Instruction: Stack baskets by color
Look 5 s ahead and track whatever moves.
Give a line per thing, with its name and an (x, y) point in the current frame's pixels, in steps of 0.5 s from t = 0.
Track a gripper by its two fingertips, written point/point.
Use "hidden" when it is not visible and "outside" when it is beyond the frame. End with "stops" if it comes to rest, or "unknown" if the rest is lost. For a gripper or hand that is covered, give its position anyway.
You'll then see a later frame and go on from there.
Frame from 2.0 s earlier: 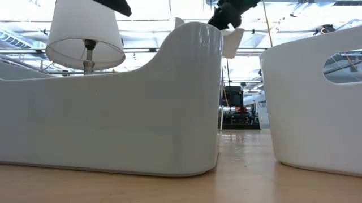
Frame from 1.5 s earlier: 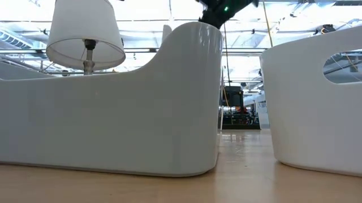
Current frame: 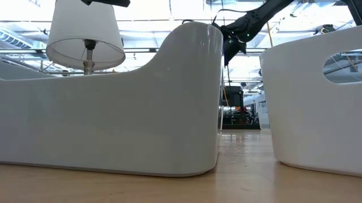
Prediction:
robot's left gripper: (129, 2)/outside (129, 2)/outside outside outside outside outside outside outside (159, 8)/outside (177, 48)/(177, 42) (202, 85)/(211, 81)
robot's right gripper: (192, 86)/(192, 86) (193, 90)/(193, 90) (193, 91)/(193, 91) (193, 86)/(193, 85) (196, 85)/(196, 85) (200, 92)/(200, 92) (207, 57)/(207, 57) (242, 21)/(242, 21) (255, 2)/(255, 2) outside (264, 3)/(264, 3)

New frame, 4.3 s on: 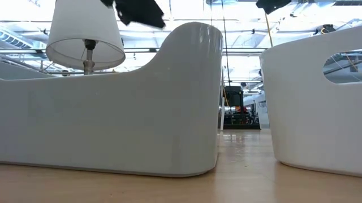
glossy gray basket: hidden hidden hidden (201, 101) (208, 44) (208, 49) (210, 50) (231, 42) (254, 32) (261, 30) (262, 30)
robot's left gripper: (165, 27)/(164, 19) (197, 72)/(206, 68) (199, 93)/(205, 92) (201, 75)/(201, 75) (208, 17)/(208, 17) (207, 17)/(207, 17) (215, 5)/(216, 1) outside outside (208, 3)/(197, 5) (214, 18)/(207, 21)
robot's right gripper: (259, 2)/(259, 2) outside (263, 1)/(263, 1) outside outside/(228, 3) (234, 7)/(228, 13) (238, 18)/(238, 18) (266, 13)/(266, 13) outside stops

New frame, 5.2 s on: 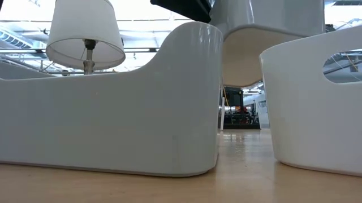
glossy gray basket: (263, 30) (266, 31) (255, 24) (263, 22) (272, 18) (280, 22) (286, 28) (293, 34) (304, 19) (322, 3) (354, 3)
robot's left gripper: (212, 20)/(208, 22) (211, 18)/(210, 18) (214, 12)/(214, 12) (217, 12)/(217, 12) outside outside outside outside outside outside outside
robot's right gripper: outside outside outside outside (233, 5)/(225, 18) (232, 31)/(224, 42) (236, 37)/(233, 41) (240, 40)/(240, 40) (254, 21)/(254, 21) outside outside

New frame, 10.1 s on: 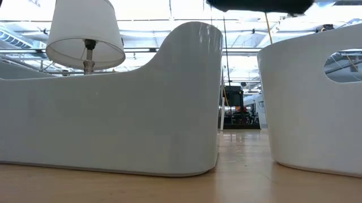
small white basket: (318, 102) (316, 100) (312, 77) (288, 34) (244, 17) (218, 38) (214, 43) (214, 45) (214, 48) (218, 51) (232, 52)
glossy gray basket: (107, 110) (106, 110) (105, 111) (104, 111) (104, 111) (104, 111) (104, 111) (104, 111) (103, 111) stops
robot's left gripper: (306, 3)/outside (301, 41)/(296, 40) (283, 58)/(283, 58) outside (188, 6)/(187, 6) (174, 20)/(174, 20) (169, 24)/(169, 24) (170, 23)/(169, 23) (170, 23)/(169, 24) (170, 26)/(170, 26) (182, 28)/(175, 30)
robot's right gripper: outside outside outside outside outside (276, 4)/(263, 10) (272, 32)/(261, 31) (269, 37)/(262, 36) (269, 37)/(262, 36) (265, 49)/(261, 48) (259, 49)/(259, 49)

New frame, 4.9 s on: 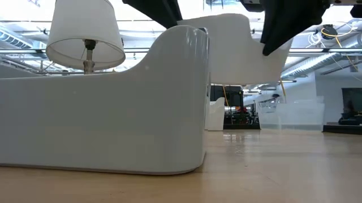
small white basket: (232, 51) (234, 53) (243, 60) (240, 57) (235, 53) (229, 50) (226, 54) (221, 55) (209, 56) (198, 56) (191, 64)
robot's left gripper: (180, 28)/(175, 30) (176, 2)/(168, 3) outside outside (203, 18)/(202, 19) (197, 24)/(197, 24) (187, 35)/(187, 35) (187, 40)/(187, 40) (180, 37)/(180, 37) (178, 46)/(178, 46) (174, 57)/(174, 57)
robot's right gripper: (261, 49)/(261, 49) (254, 50)/(254, 50) (245, 55)/(245, 55) (231, 40)/(231, 40) (227, 36)/(227, 36) (226, 35)/(225, 35) (225, 22)/(220, 25) outside outside outside outside

